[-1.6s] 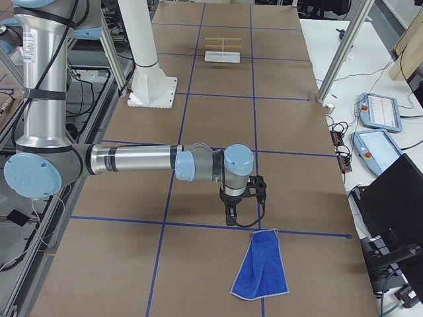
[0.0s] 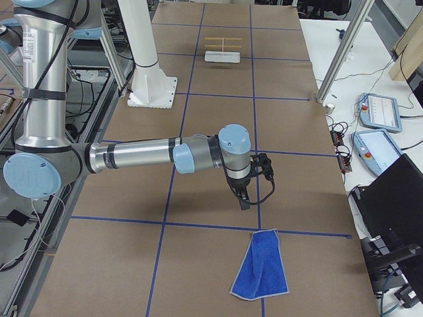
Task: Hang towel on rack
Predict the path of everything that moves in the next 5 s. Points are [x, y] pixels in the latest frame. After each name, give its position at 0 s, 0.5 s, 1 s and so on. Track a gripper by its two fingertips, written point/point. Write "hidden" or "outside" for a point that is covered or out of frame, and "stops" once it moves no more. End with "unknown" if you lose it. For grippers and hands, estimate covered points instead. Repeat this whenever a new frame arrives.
blue towel: [261, 269] [261, 269] [261, 269] [261, 269] [261, 269] [261, 269] [261, 269] [261, 270] [261, 271] [264, 267] [269, 262]
robot's right gripper: [239, 185]/[246, 206] [242, 188]/[251, 208] [247, 220]/[259, 240] [250, 240]/[266, 257] [245, 247]/[262, 264] [248, 249]/[265, 265] [249, 252]/[266, 266] [249, 257]/[262, 268] [255, 263]/[259, 266] [261, 266]/[261, 266] [269, 261]/[269, 261]

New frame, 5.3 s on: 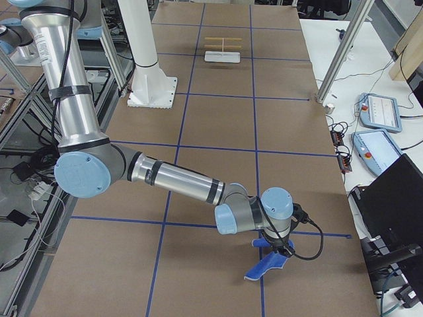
blue towel: [271, 259] [278, 214] [271, 174] [262, 135] [252, 96] [245, 82] [239, 77] [237, 75] stops
robot's left gripper: outside outside outside outside/[251, 0] [253, 12]/[252, 13] [248, 33]/[250, 34] [243, 46]/[246, 47] [235, 56]/[240, 56] [235, 58]/[240, 58] [237, 62]/[241, 61] [236, 64]/[240, 64]
robot's right gripper: [275, 251]/[276, 251] [284, 206]/[284, 206] [278, 151]/[278, 151] [262, 109]/[263, 109] [251, 82]/[251, 82] [241, 70]/[241, 70] [235, 67]/[235, 67] [233, 66]/[233, 66] stops

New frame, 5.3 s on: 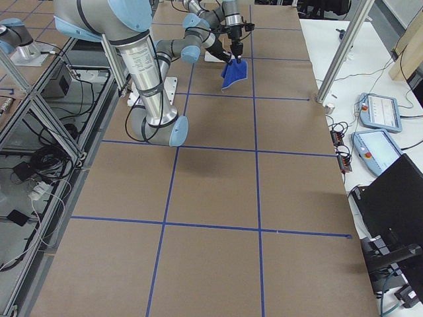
blue towel: [235, 72] [235, 72] [235, 71] [236, 69] [239, 64] [241, 55] [237, 48] [231, 43] stops
robot's left gripper: [237, 65]/[239, 65] [237, 65]/[237, 65] [237, 65]/[237, 65] [239, 62]/[239, 62] [241, 55]/[241, 55] [243, 45]/[243, 45] [241, 40]/[241, 40] [234, 34]/[234, 34] [233, 29]/[233, 29] [234, 27]/[233, 29] [238, 18]/[236, 23]
robot's right gripper: [230, 64]/[231, 64] [229, 66]/[230, 66] [229, 64]/[230, 65] [233, 64]/[243, 70] [250, 78]/[260, 87] [267, 97]/[276, 109] [274, 126]/[285, 140] [274, 136]/[285, 150] [271, 146]/[282, 161] [267, 163]/[276, 180] [255, 189]/[263, 207]

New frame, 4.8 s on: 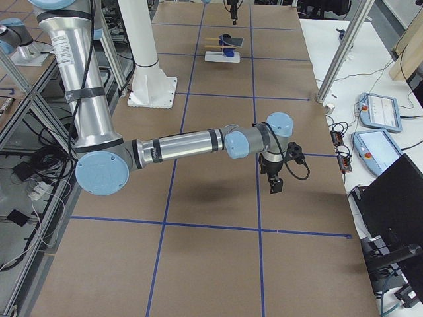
robot's left gripper: [236, 22]/[235, 26] [242, 9]/[238, 15] outside outside/[235, 0] outside/[231, 3] stops
robot's right gripper: [260, 179]/[269, 198] [249, 203]/[256, 224] [246, 216]/[250, 238] [246, 215]/[251, 238] [246, 213]/[252, 237] [247, 213]/[252, 236] [247, 211]/[253, 235] [247, 210]/[253, 233] [246, 207]/[252, 229] [244, 208]/[250, 231] [243, 208]/[249, 231]

